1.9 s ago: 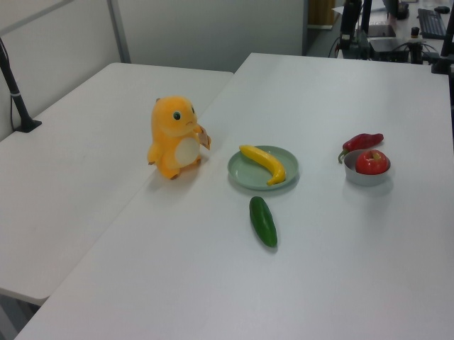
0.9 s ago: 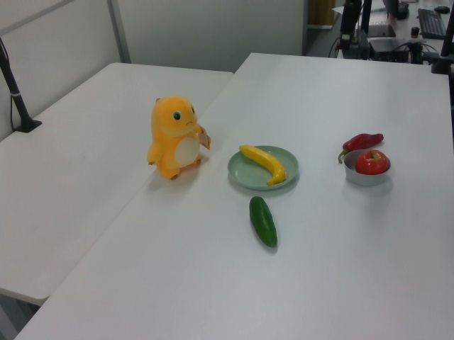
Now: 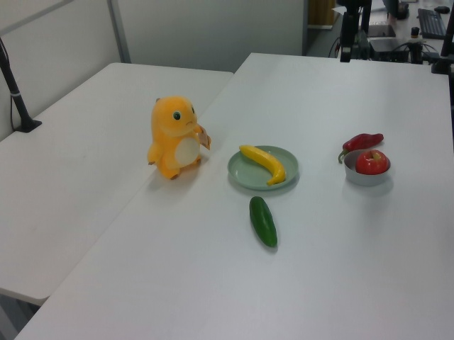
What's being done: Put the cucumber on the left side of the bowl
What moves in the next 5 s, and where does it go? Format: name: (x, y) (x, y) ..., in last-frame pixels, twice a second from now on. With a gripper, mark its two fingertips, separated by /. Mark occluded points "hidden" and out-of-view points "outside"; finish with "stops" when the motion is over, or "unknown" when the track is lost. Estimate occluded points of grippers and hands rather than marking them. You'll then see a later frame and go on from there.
green cucumber: (263, 222) (263, 222) (263, 222) (263, 222) (263, 222) (263, 222) (263, 222) (263, 222) (266, 221) (272, 218) (277, 207)
gripper: (348, 50)/(345, 62) (347, 63)/(339, 75) (343, 89)/(325, 103) (309, 129)/(279, 137) (291, 154)/(258, 157) (291, 180)/(259, 185) (290, 199)/(258, 206) (285, 204)/(253, 211) (283, 207)/(254, 215) (277, 212)/(260, 217) (276, 204)/(259, 209)

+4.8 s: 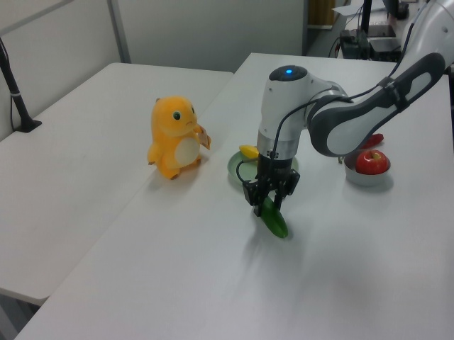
green cucumber: (271, 214) (288, 196) (319, 181) (355, 181) (363, 186) (361, 190) (360, 193) stops
gripper: (275, 209)/(258, 213) (288, 189)/(272, 197) (317, 173)/(307, 185) (351, 173)/(349, 187) (360, 180)/(359, 195) (358, 178)/(357, 193) (357, 170)/(356, 195) (347, 160)/(344, 185) (335, 119)/(326, 140) (340, 68)/(326, 84) (359, 31)/(342, 40)

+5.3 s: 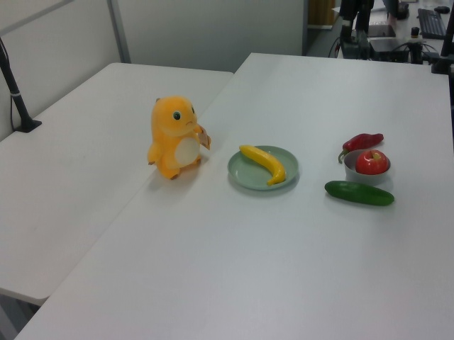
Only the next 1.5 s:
gripper: (360, 30)/(346, 37) (348, 42)/(343, 51) (349, 45)/(346, 57) unknown

